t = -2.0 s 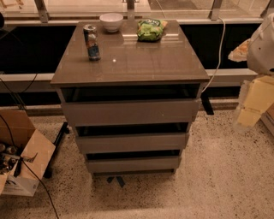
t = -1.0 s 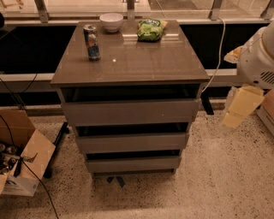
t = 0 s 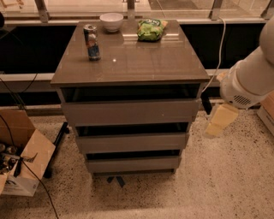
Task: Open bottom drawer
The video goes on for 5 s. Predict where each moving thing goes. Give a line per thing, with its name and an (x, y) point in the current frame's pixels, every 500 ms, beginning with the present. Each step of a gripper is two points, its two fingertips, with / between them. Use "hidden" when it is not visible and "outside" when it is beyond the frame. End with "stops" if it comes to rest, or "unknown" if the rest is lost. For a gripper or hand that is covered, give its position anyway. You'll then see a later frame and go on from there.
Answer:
robot gripper with yellow fingers: (217, 77)/(208, 136) (210, 83)/(201, 141) (203, 89)/(195, 145) (187, 106)/(182, 159) (179, 122)/(177, 172) (176, 135)/(176, 178) (176, 135)/(174, 179) (171, 137)/(167, 179) (173, 139)/(167, 175) (181, 142)/(172, 175) (183, 143)/(173, 176)

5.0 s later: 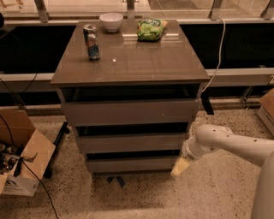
robot gripper with yellow fingers: (183, 143)/(173, 176) (182, 144)/(172, 178) (180, 145)/(172, 179) (175, 152)/(174, 183) (173, 154)/(179, 184) (171, 155)/(174, 186) (169, 159)/(168, 191) (167, 157)/(165, 189) (165, 154)/(161, 185) (162, 152)/(158, 182) (161, 152)/(158, 180)

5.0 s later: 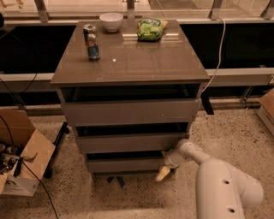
gray wooden drawer: (133, 162) (133, 163) (133, 165) (133, 167) (133, 167) (133, 166) (133, 166) (133, 167) (133, 169) stops
robot gripper with yellow fingers: (161, 152)/(158, 180) (163, 154)/(158, 176) (162, 159)/(160, 170) (161, 164)/(160, 173) (160, 163)/(158, 175) (162, 158)/(158, 182) (164, 157)/(159, 185) (165, 161)/(161, 180) (165, 167)/(162, 180) (165, 170)/(163, 182) (167, 169)/(164, 181)

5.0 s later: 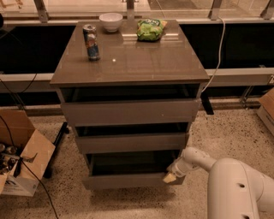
gray wooden drawer: (133, 170) (133, 170) (133, 171) (133, 172) (133, 172) (133, 174) (134, 176) (134, 179) stops
robot gripper with yellow fingers: (167, 169)/(164, 181) (169, 169)/(162, 194) (169, 170)/(162, 195) (168, 172)/(163, 190) (166, 175)/(164, 185) (169, 177)/(165, 191) (172, 180)/(167, 196) (173, 179)/(165, 205) (173, 180)/(165, 203) stops

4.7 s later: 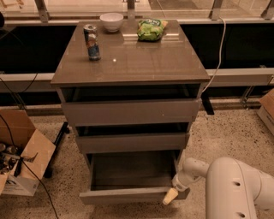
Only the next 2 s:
robot gripper with yellow fingers: (173, 179)/(164, 204) (173, 181)/(166, 201) (173, 185)/(168, 202) (173, 188)/(171, 206) (173, 185)/(173, 217)

